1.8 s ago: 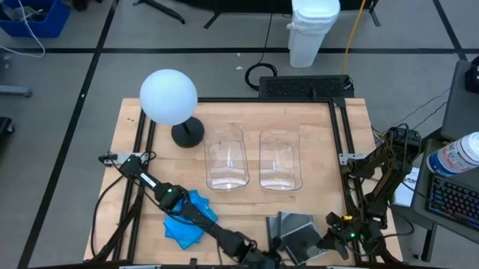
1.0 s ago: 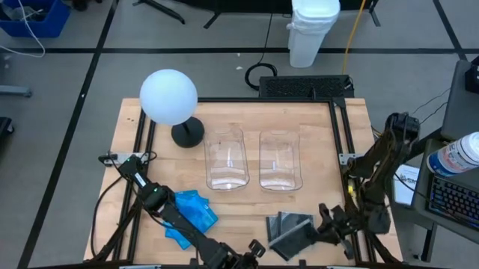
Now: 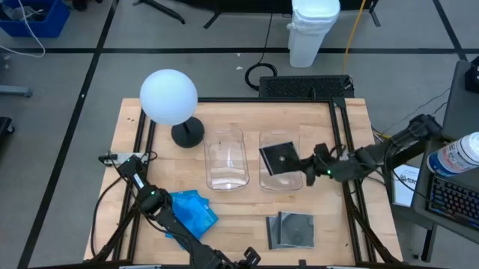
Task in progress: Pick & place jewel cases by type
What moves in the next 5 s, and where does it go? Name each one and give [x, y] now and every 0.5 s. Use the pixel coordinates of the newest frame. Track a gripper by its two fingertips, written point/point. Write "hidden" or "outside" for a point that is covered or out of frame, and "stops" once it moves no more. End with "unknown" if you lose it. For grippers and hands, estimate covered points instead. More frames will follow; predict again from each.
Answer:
black CD jewel case: [280, 158] [280, 163] [279, 167] [280, 170] [281, 172] stops
robot's left gripper: outside outside outside outside outside [259, 263]/[258, 264] [262, 259]/[262, 260] [262, 263]/[261, 265] [213, 254]/[212, 256] [194, 241]/[194, 242] [193, 230]/[193, 231]
robot's right gripper: [292, 162]/[292, 162] [290, 162]/[291, 162] [286, 167]/[287, 167] [285, 172]/[290, 171] [286, 175]/[291, 174] [291, 175]/[296, 174] [295, 175]/[299, 172] [293, 176]/[294, 170] [289, 200]/[289, 200] [264, 221]/[264, 221] [256, 221]/[256, 221]

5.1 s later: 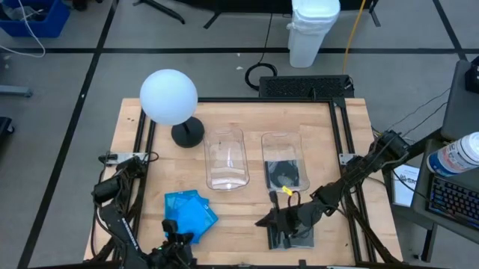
blue Blu-ray case: [194, 220] [194, 220] [194, 220] [194, 220] [194, 220] [194, 220] [194, 220] [197, 219] [200, 219] [205, 219] [212, 219]
blue Blu-ray case: [186, 223] [186, 223] [186, 223] [186, 223] [186, 223] [186, 223] [186, 223] [189, 222] [192, 221] [197, 219] [203, 217]
blue Blu-ray case: [183, 214] [183, 214] [183, 214] [183, 214] [183, 214] [183, 214] [183, 214] [185, 214] [188, 214] [192, 214] [198, 214]
robot's left gripper: [192, 230]/[192, 232] [187, 229]/[188, 230] [176, 215]/[176, 216] [177, 225]/[177, 227] [165, 227]/[166, 229] [152, 215]/[152, 215] [158, 216]/[159, 216] [163, 217]/[163, 217] [167, 216]/[168, 217] [179, 220]/[179, 221] [179, 220]/[179, 221]
robot's right gripper: [254, 225]/[254, 225] [241, 234]/[241, 234] [245, 250]/[245, 250] [226, 235]/[225, 232] [225, 237]/[225, 226] [225, 237]/[225, 227] [226, 233]/[226, 223] [224, 228]/[224, 218] [224, 227]/[224, 216] [242, 216]/[242, 206] [249, 218]/[249, 208]

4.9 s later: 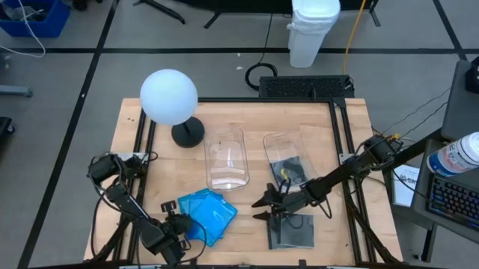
blue Blu-ray case: [212, 219] [212, 219] [212, 219] [212, 219] [213, 218] [215, 217] [217, 218] [221, 223] [224, 227] [233, 198] [246, 161]
robot's left gripper: [181, 220]/[181, 221] [176, 223]/[176, 223] [185, 214]/[185, 214] [189, 226]/[188, 227] [190, 228]/[190, 229] [193, 226]/[192, 226] [196, 225]/[195, 226] [200, 221]/[200, 222] [197, 222]/[197, 224] [189, 238]/[188, 239] [195, 239]/[195, 241]
robot's right gripper: [251, 217]/[251, 207] [243, 225]/[243, 215] [240, 218]/[242, 212] [234, 210]/[238, 205] [236, 214]/[239, 209] [234, 212]/[239, 207] [231, 214]/[236, 208] [227, 222]/[229, 217] [227, 226]/[227, 225] [241, 208]/[241, 208] [253, 157]/[253, 156]

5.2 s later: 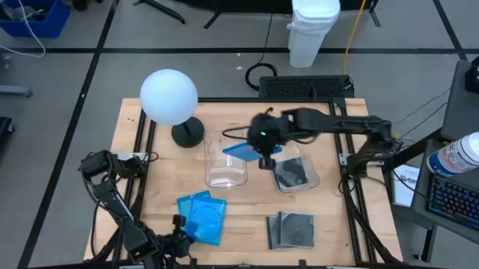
blue Blu-ray case: [251, 149] [235, 146] [229, 153] [228, 163] [228, 186] [228, 191] [228, 193] [234, 188] [234, 189] [232, 191] [228, 198]
robot's left gripper: [196, 238]/[196, 240] [197, 237]/[196, 239] [195, 237]/[195, 239] [203, 225]/[203, 227] [215, 202]/[216, 211] [215, 201]/[216, 221] [214, 197]/[215, 217] [218, 186]/[220, 205] [218, 185]/[219, 195] [217, 194]/[217, 195] [216, 193]/[216, 193]
robot's right gripper: [252, 149]/[252, 148] [235, 145]/[235, 144] [229, 152]/[229, 152] [234, 161]/[233, 160] [232, 184]/[232, 183] [235, 186]/[235, 185] [238, 188]/[238, 188] [234, 191]/[234, 191] [229, 193]/[228, 192] [230, 194]/[229, 191] [245, 184]/[244, 171]

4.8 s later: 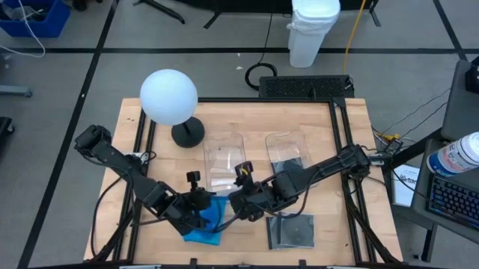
blue Blu-ray case: [231, 195] [222, 203] [224, 223] [237, 218] [250, 205] [257, 197] [256, 197] [257, 192] [257, 192] [244, 184] [227, 165]
robot's left gripper: [217, 194]/[217, 195] [212, 196]/[212, 196] [217, 214]/[217, 215] [229, 206]/[229, 206] [244, 191]/[244, 192] [248, 189]/[248, 189] [246, 190]/[246, 193] [220, 184]/[219, 191] [205, 171]/[204, 174] [198, 173]/[198, 175] [197, 181]/[196, 183]
robot's right gripper: [238, 189]/[236, 180] [261, 183]/[262, 169] [274, 198]/[274, 184] [282, 180]/[281, 168] [277, 193]/[274, 181] [262, 194]/[261, 181] [257, 192]/[257, 190] [262, 186]/[262, 184] [262, 187]/[262, 185] [258, 184]/[258, 182] [238, 170]/[238, 168]

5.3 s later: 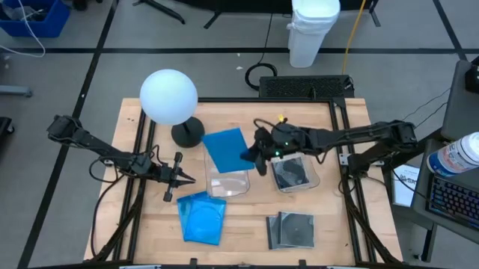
blue Blu-ray case: [228, 150] [228, 151] [227, 161] [228, 165] [228, 167] [226, 170] [228, 173] stops
robot's right gripper: [239, 156]/[239, 155] [235, 157]/[236, 156] [233, 166]/[233, 165] [233, 166]/[235, 166] [231, 168]/[233, 167] [231, 172]/[233, 171] [232, 179]/[234, 177] [231, 174]/[235, 170] [232, 175]/[236, 168] [236, 172]/[239, 162] [237, 165]/[237, 152]

